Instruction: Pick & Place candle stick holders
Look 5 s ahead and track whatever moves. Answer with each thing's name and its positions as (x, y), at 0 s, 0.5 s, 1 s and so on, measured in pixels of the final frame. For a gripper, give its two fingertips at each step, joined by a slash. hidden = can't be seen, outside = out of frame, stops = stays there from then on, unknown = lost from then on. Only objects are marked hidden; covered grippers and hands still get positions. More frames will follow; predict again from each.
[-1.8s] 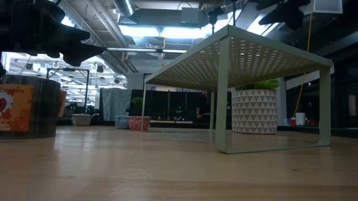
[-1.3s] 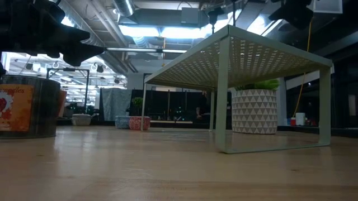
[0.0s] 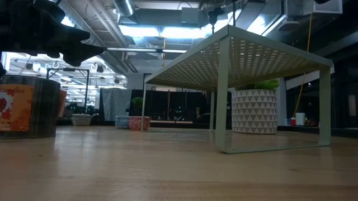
robot's right gripper: outside outside outside outside outside outside outside outside (332, 17)/(310, 25) (322, 33)/(304, 38) (313, 47)/(297, 50)

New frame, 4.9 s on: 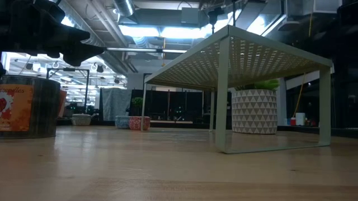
robot's left gripper: (103, 50)/(89, 37) (103, 50)/(89, 37) (103, 50)/(89, 37) (103, 50)/(89, 37) (103, 51)/(90, 31) (102, 42)/(86, 13) (101, 7)/outside outside outside outside outside

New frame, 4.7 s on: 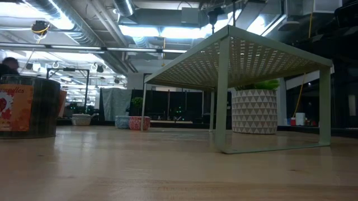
black candlestick holder: hidden hidden hidden hidden hidden hidden hidden hidden (2, 52) (21, 22) (60, 7)

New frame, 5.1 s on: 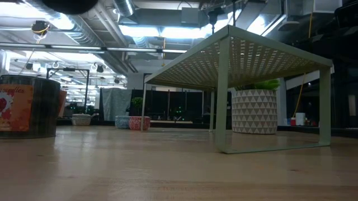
black candlestick holder: (69, 5) (93, 12) (112, 5) (131, 15) (143, 25) (160, 34) (173, 39) (176, 38) (179, 37) (176, 39) (174, 40)
robot's left gripper: outside outside outside outside outside outside outside outside outside (189, 0)/outside outside

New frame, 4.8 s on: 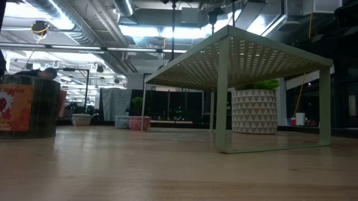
robot's left gripper: (193, 0)/outside outside outside (133, 4)/outside (134, 17)/(132, 5) (134, 18)/(133, 7) (135, 19)/(133, 9) (135, 20)/(133, 10) (135, 20)/(133, 10) (135, 19)/(133, 10) (130, 13)/(126, 0)

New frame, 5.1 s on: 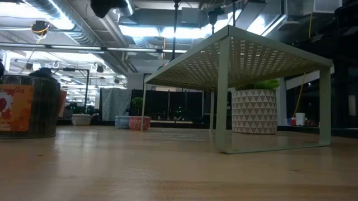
robot's left gripper: (126, 4)/outside outside outside (106, 1)/outside (121, 11)/(111, 3) (123, 17)/(114, 10) (126, 15)/(117, 8) (123, 23)/(116, 14) (111, 32)/(102, 21) (64, 36)/(49, 20) (31, 40)/(2, 10)

